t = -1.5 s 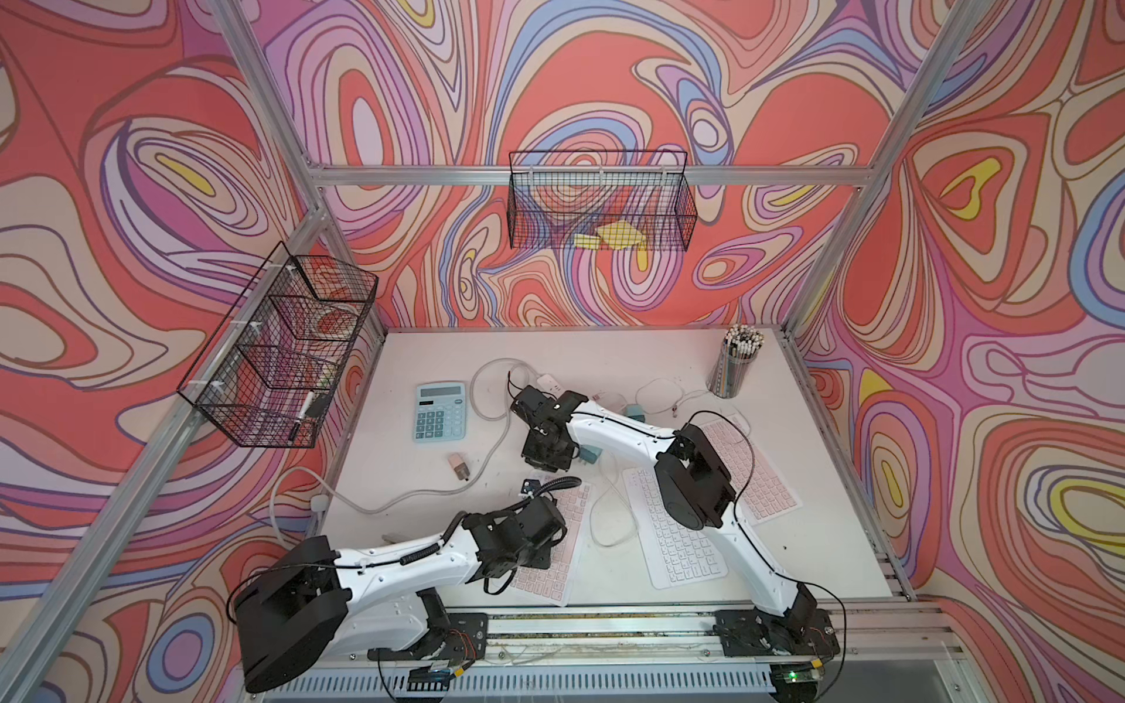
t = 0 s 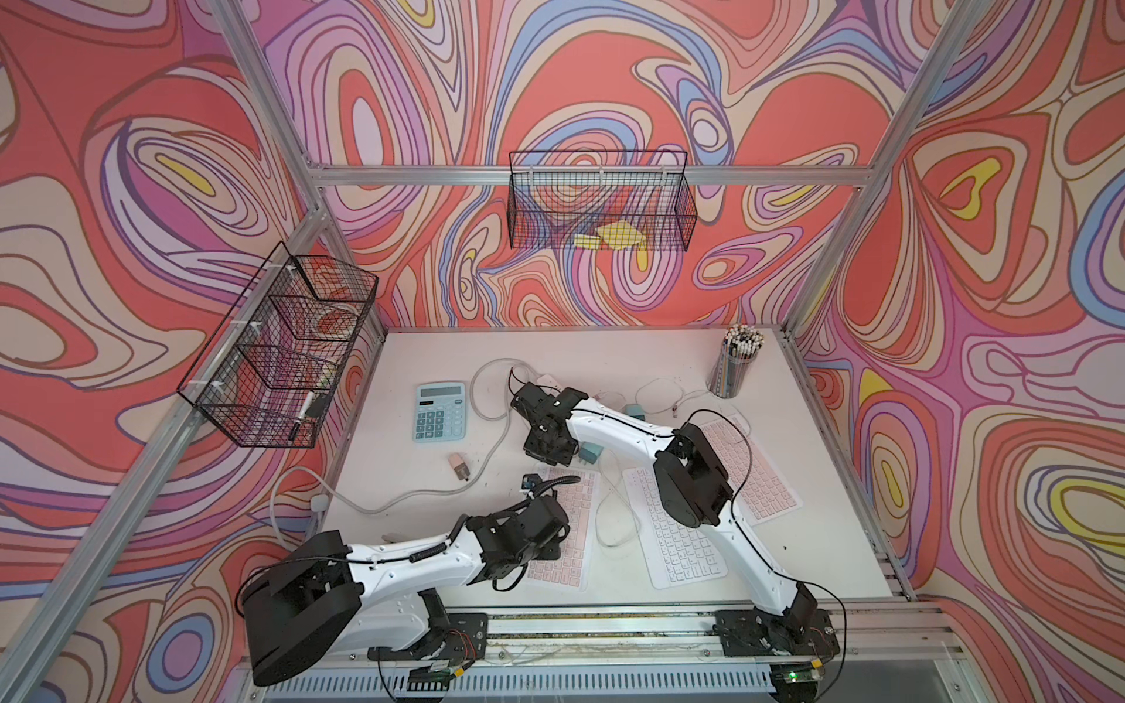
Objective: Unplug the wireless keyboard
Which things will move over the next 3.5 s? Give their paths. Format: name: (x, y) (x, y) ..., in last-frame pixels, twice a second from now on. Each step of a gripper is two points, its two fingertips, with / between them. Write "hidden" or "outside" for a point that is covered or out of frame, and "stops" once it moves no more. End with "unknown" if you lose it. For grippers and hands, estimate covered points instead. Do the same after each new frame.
robot's left gripper: (540, 538)/(555, 538) (541, 539)/(557, 538) (542, 540)/(558, 539) (528, 551)/(545, 550) (524, 543)/(542, 541) (515, 531)/(534, 530) (488, 461)/(516, 457) (445, 420)/(488, 409)
robot's right gripper: (546, 458)/(548, 459) (545, 456)/(548, 457) (543, 442)/(546, 443) (533, 440)/(542, 441) (545, 417)/(556, 420) (590, 398)/(605, 402) (630, 375)/(655, 378) (675, 388)/(715, 392)

